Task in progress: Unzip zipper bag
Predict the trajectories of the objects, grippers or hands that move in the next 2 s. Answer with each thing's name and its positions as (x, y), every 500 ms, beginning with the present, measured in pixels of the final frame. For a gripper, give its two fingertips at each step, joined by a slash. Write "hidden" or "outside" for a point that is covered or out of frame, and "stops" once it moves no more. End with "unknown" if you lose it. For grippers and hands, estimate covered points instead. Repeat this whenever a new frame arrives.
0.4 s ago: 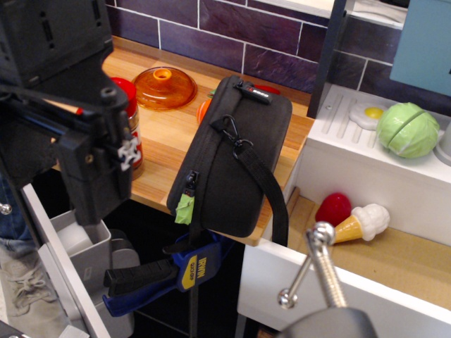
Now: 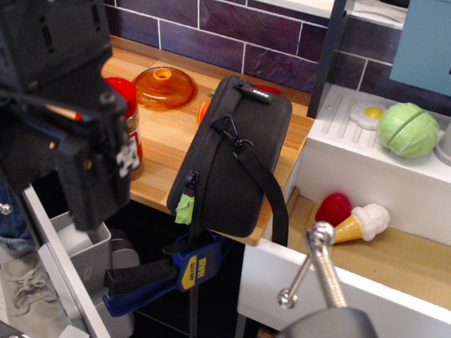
black robot gripper: (16, 190)/(87, 228) (97, 208)/(161, 239) (132, 223)/(192, 254) (132, 211)/(191, 240) (148, 209)/(192, 232)

